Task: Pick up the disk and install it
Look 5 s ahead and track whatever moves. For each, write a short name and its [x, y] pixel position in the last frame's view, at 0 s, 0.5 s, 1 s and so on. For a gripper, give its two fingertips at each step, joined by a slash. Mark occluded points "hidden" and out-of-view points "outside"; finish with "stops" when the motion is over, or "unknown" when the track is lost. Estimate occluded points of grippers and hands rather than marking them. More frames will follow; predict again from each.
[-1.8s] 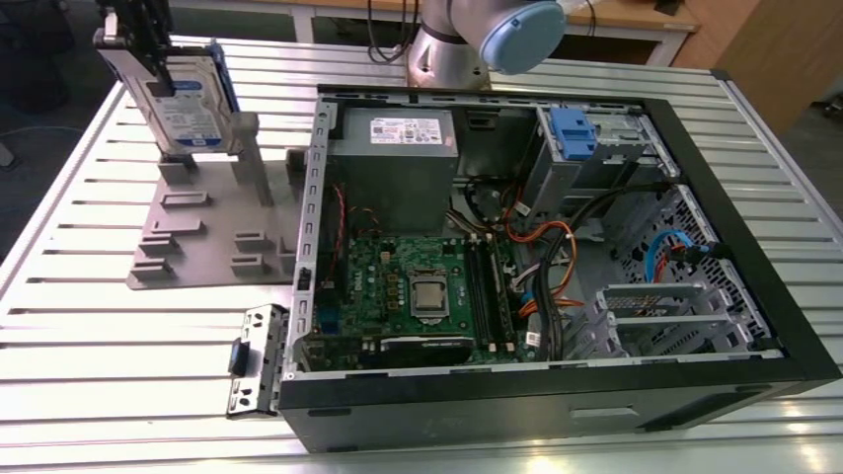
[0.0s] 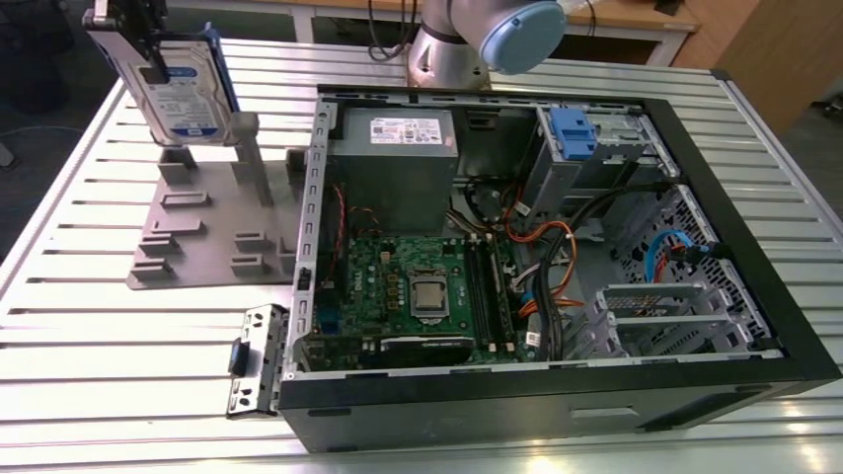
hard disk in blue caddy: [180, 90] [178, 85] [177, 80] [175, 76] [174, 72] [172, 68] [170, 63] [168, 55] [165, 48] [163, 42] [161, 38]
gripper: [164, 65]/[159, 80] [162, 60]/[156, 75] [160, 55]/[154, 70] [158, 51]/[152, 66] [156, 47]/[150, 62] [154, 42]/[148, 57] [152, 37]/[145, 51] [148, 28]/[141, 43] [144, 17]/[136, 32] [140, 10]/[133, 24] [138, 4]/[131, 19]

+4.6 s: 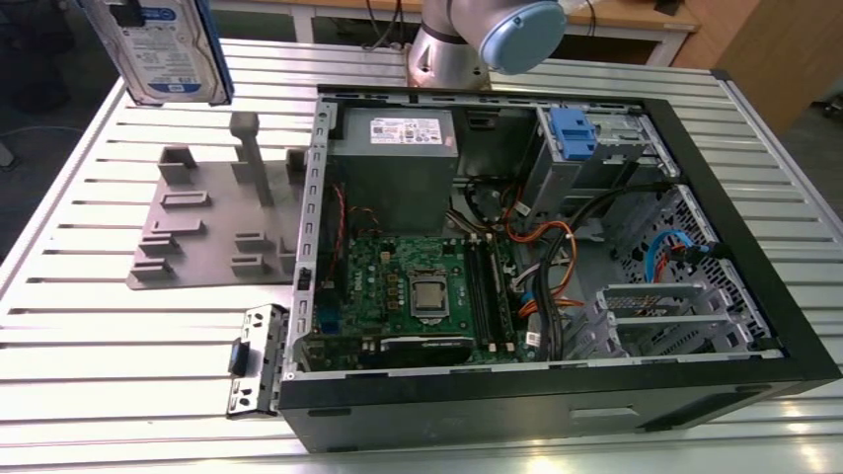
hard disk in blue caddy: [162, 41] [160, 37] [159, 34] [157, 30] [156, 27] [154, 23] [152, 20] [150, 16] [148, 13] stops
gripper: [140, 9]/[133, 23] [137, 3]/[130, 18] outside/[127, 12] outside/[124, 5] outside outside outside outside outside outside outside

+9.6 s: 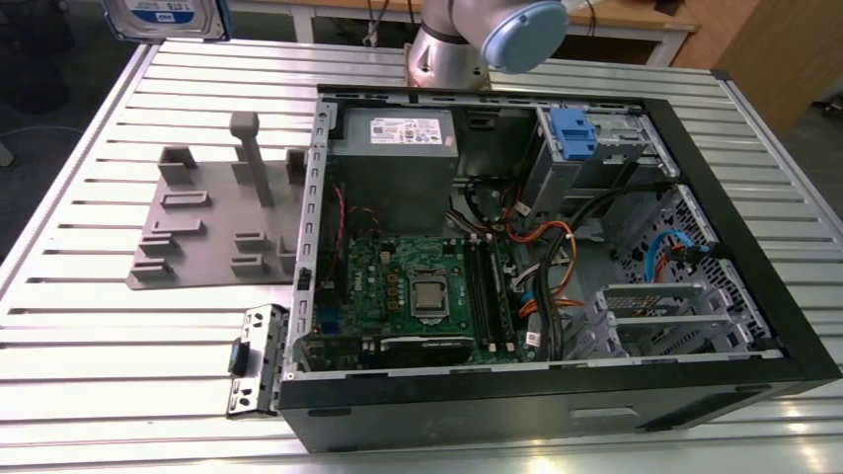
hard disk in blue caddy: [162, 3] [172, 3] [182, 3] [193, 3] [203, 3] [212, 3] [222, 4] [232, 4] [241, 4] [250, 4] [260, 4]

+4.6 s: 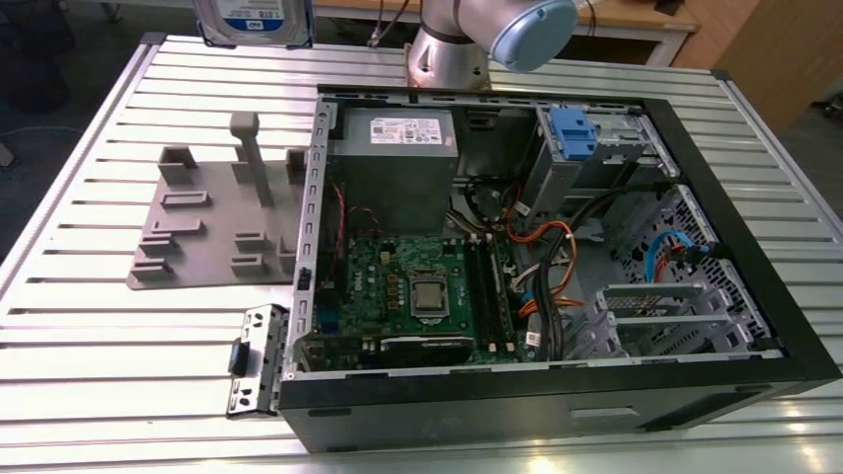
hard disk in blue caddy: [252, 4] [262, 4] [272, 4] [281, 4] [288, 5] [295, 5] [301, 5] [307, 5] [313, 5] [318, 5] [324, 5]

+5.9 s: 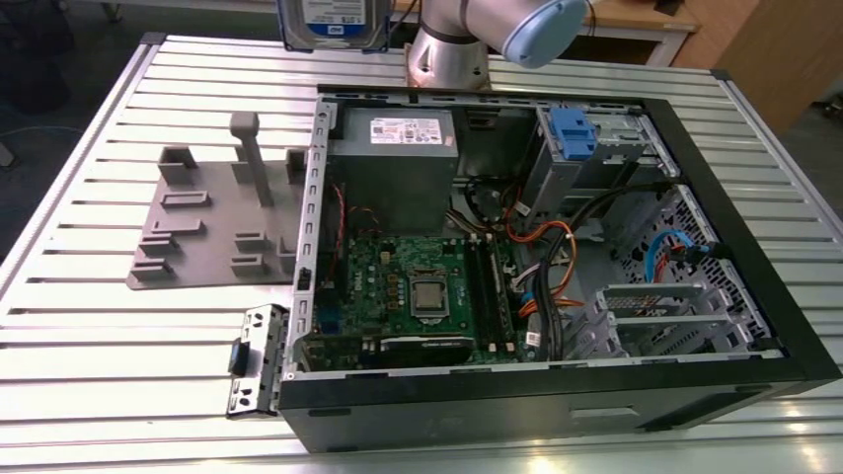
hard disk in blue caddy: [335, 5] [340, 5] [345, 6] [349, 7] [353, 7] [357, 7] [362, 7] [370, 8] [381, 9] [391, 11] [398, 12]

